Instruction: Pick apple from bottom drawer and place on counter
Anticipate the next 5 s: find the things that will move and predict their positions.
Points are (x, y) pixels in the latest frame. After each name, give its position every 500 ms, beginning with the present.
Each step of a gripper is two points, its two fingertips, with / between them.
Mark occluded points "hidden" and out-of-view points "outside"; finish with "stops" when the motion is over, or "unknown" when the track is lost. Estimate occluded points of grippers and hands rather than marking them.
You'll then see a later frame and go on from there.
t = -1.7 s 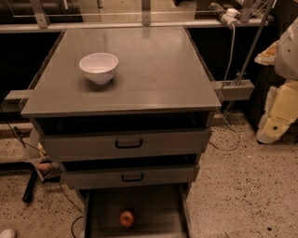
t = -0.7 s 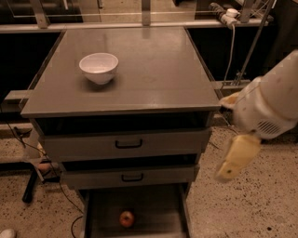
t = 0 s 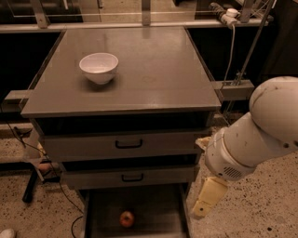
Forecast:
robot gripper: (196, 216)/(196, 142) (191, 220)/(195, 150) (186, 223)/(193, 159) (183, 225)/(192, 165) (181, 227)/(190, 166) (161, 235)/(174, 184) (152, 236)/(164, 194) (146, 236)/(159, 201) (139, 236)/(153, 205) (133, 236)/(151, 205) (131, 236)/(149, 206)

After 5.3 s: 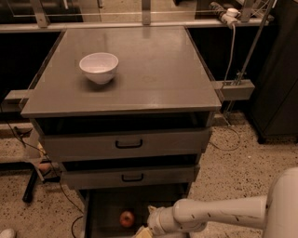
robot gripper: (131, 236)/(149, 207) (128, 236)/(148, 206) (126, 236)/(149, 205) (124, 236)/(144, 206) (121, 236)/(141, 204) (118, 236)/(139, 203) (117, 235)/(136, 201) (115, 234)/(135, 200) (115, 233)/(134, 200) (115, 231)/(132, 202) (116, 225)/(126, 207)

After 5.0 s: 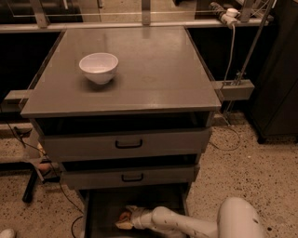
red apple: (127, 218) (127, 218) (128, 217) (129, 216) (132, 215) (137, 210) (139, 204) (141, 201) (145, 198) (149, 195) (151, 186)
robot gripper: (116, 225)/(126, 207) (117, 223)/(125, 208) (117, 222)/(126, 207) (119, 220)/(127, 206) (121, 219)/(131, 205) (124, 215)/(136, 199) (126, 209)/(138, 192) (127, 205)/(140, 188) (131, 202)/(144, 185) (134, 199)/(148, 181) (136, 190)/(151, 172)

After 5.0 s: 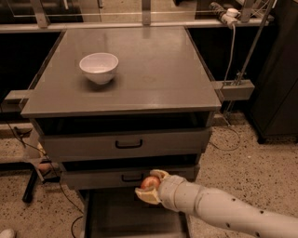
red apple: (151, 186) (150, 176) (152, 172) (156, 158) (156, 141) (158, 123) (163, 107) (165, 97) (166, 86) (167, 77) (167, 72)
robot gripper: (136, 190)/(151, 172) (134, 180)/(150, 161) (135, 175)/(152, 156) (138, 162)/(157, 141) (136, 146)/(157, 123) (137, 128)/(159, 105) (142, 112)/(163, 89) (144, 100)/(164, 79) (146, 89)/(166, 68) (147, 78)/(166, 60) (148, 71)/(167, 56)

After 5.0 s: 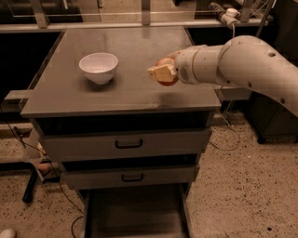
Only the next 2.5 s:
red apple: (167, 72) (170, 73) (171, 74) stops
robot gripper: (148, 71)/(167, 56) (153, 70)/(170, 58) (155, 71)/(171, 59) (155, 72)/(171, 61) (156, 73)/(171, 62) (156, 73)/(174, 60)

